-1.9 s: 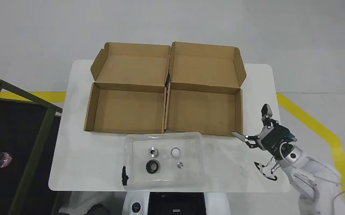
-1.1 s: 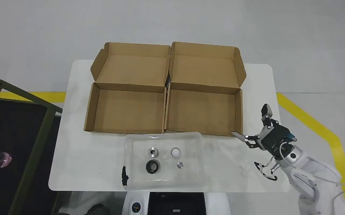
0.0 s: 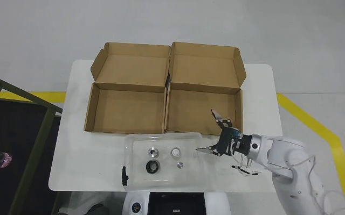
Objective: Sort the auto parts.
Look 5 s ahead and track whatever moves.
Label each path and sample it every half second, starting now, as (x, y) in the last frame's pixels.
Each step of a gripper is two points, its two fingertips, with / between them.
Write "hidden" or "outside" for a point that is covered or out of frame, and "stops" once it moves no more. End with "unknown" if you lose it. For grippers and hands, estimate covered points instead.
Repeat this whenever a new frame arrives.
small white bottle: (176, 153) (176, 153) (176, 153) (176, 153) hidden hidden (167, 153) (174, 137) (181, 122) (189, 107) (189, 100)
robot's right gripper: (196, 152)/(209, 112) (181, 166)/(184, 126) (176, 173)/(176, 134) (172, 179)/(171, 140) (172, 170)/(172, 141) (169, 159)/(169, 148) (161, 159)/(161, 146) (156, 152)/(157, 138) (171, 128)/(173, 113) (185, 112)/(189, 99) (184, 103)/(189, 91)

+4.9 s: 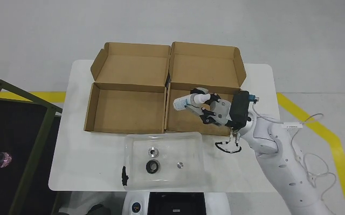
small white bottle: (190, 101) (185, 97) (182, 96) stops
robot's right gripper: (186, 105)/(191, 93) (179, 97)/(185, 87) (176, 99)/(181, 91) (174, 96)/(179, 88) (171, 101)/(181, 85) (175, 109)/(192, 75) (171, 139)/(183, 98) (173, 164)/(177, 122) (176, 174)/(175, 134) (179, 178)/(177, 140) (181, 179)/(178, 143)

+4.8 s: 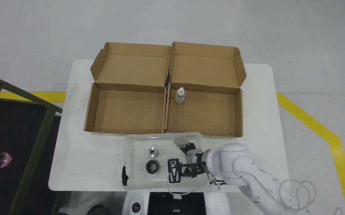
small metal fitting: hidden hidden (177, 163) (173, 160) (165, 153) (162, 137) (165, 123) (170, 110) (181, 102) (188, 101) hidden
robot's right gripper: (181, 178)/(178, 141) (182, 180)/(178, 144) (179, 170)/(177, 154) (173, 165)/(173, 162) (165, 156)/(164, 153) (161, 140)/(161, 136) (164, 125)/(165, 121) (171, 113)/(172, 110) (181, 103)/(182, 100) (190, 102)/(191, 99) (190, 102)/(191, 99)

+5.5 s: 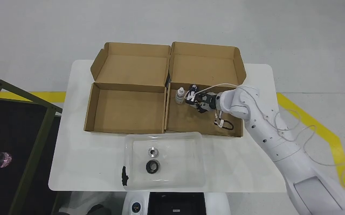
robot's right gripper: (192, 104)/(192, 101) (188, 107)/(192, 94) (187, 113)/(192, 96) (174, 133)/(177, 114) (162, 149)/(163, 129) (157, 158)/(156, 140) (160, 157)/(160, 141) (160, 157)/(159, 142) (156, 157)/(154, 142) (151, 160)/(149, 144) (151, 158)/(149, 147)

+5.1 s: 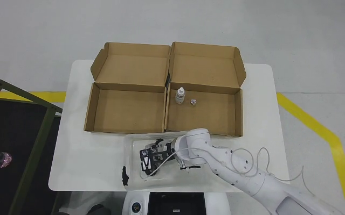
hollow metal cylinder: hidden hidden (149, 145) (152, 135) (158, 119) (164, 103) (161, 97) (153, 97) hidden hidden hidden
robot's right gripper: (150, 157)/(149, 148) (145, 156)/(144, 145) (141, 159)/(140, 146) (152, 138)/(154, 124) (163, 125)/(166, 111) (164, 107)/(168, 95) (153, 99)/(157, 88) (148, 101)/(151, 91) (145, 103)/(147, 93) (148, 102)/(150, 93) (148, 104)/(151, 95)

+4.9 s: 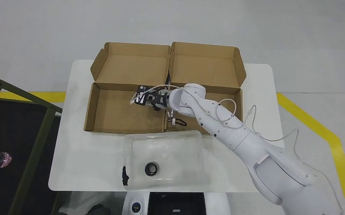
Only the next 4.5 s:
black ring bearing: (152, 169) (152, 169) (152, 169) (152, 169) (152, 169) (152, 169) (152, 169) (152, 169) (149, 168) (145, 167)
robot's right gripper: (148, 103)/(150, 95) (146, 107)/(149, 92) (137, 108)/(140, 89) (136, 134)/(138, 106) (144, 158)/(143, 127) (151, 177)/(146, 145) (155, 184)/(148, 152) (154, 182)/(148, 152) (150, 178)/(146, 156) (144, 175)/(141, 160)

